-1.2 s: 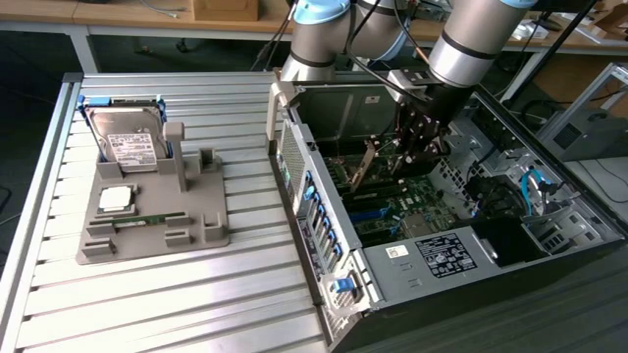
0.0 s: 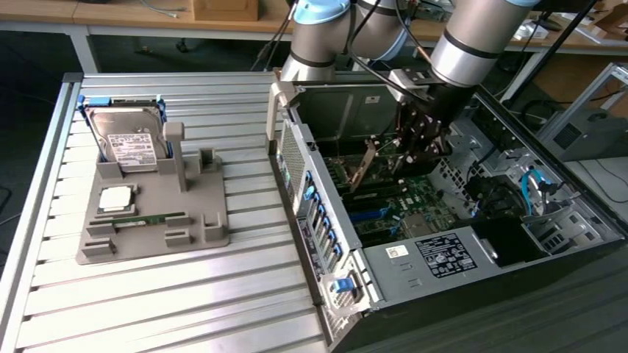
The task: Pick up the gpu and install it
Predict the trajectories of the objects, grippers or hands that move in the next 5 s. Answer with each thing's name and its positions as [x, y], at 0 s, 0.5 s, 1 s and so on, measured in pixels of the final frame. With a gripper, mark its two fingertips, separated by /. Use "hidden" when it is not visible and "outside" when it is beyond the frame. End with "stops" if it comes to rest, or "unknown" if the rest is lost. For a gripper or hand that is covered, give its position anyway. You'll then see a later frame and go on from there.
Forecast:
graphics card with metal bracket: [397, 164] [398, 165] [398, 167] [395, 168] [391, 169] [391, 169] stops
gripper: [399, 160]/[404, 167] [400, 161]/[405, 169] [401, 163]/[405, 170] [396, 164]/[401, 171] [394, 164]/[398, 172] [394, 165]/[398, 172] [394, 166]/[399, 174] [394, 166]/[398, 174] [393, 166]/[397, 173] stops

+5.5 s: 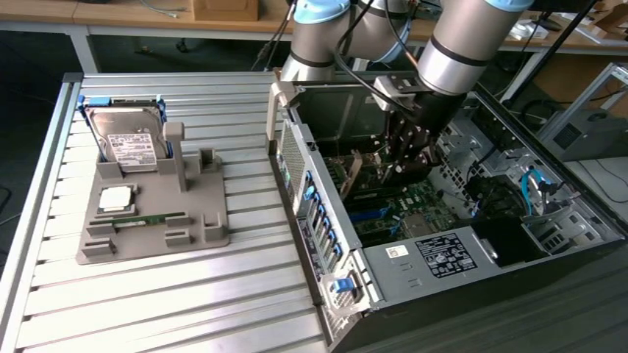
graphics card with metal bracket: [387, 174] [387, 176] [387, 178] [387, 180] [387, 181] [386, 182] [386, 185] [384, 188] [383, 191] [381, 193] [378, 195]
gripper: [388, 168]/[393, 175] [388, 169]/[393, 177] [389, 171]/[393, 179] [389, 173]/[394, 181] [388, 174]/[393, 182] [387, 176]/[391, 184] [387, 179]/[391, 187] [386, 182]/[391, 190] [384, 184]/[389, 193] [381, 185]/[385, 194] [378, 187]/[382, 195]

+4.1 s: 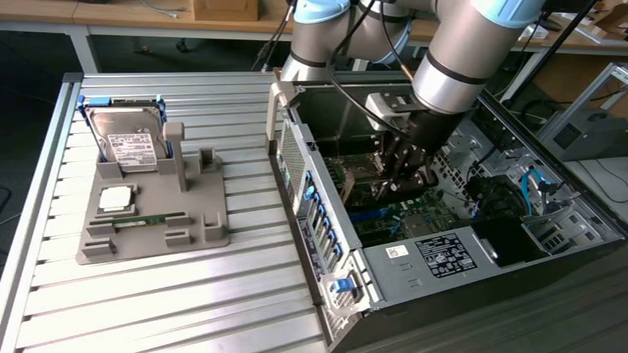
graphics card with metal bracket: [383, 191] [380, 193] [377, 195] [373, 197] [370, 198] [368, 199] [366, 199] [363, 201] stops
gripper: [384, 184]/[388, 193] [380, 186]/[385, 194] [378, 187]/[382, 196] [374, 189]/[378, 198] [371, 191]/[375, 199] [369, 192]/[373, 201] [367, 194]/[371, 202] [365, 195]/[370, 204] stops

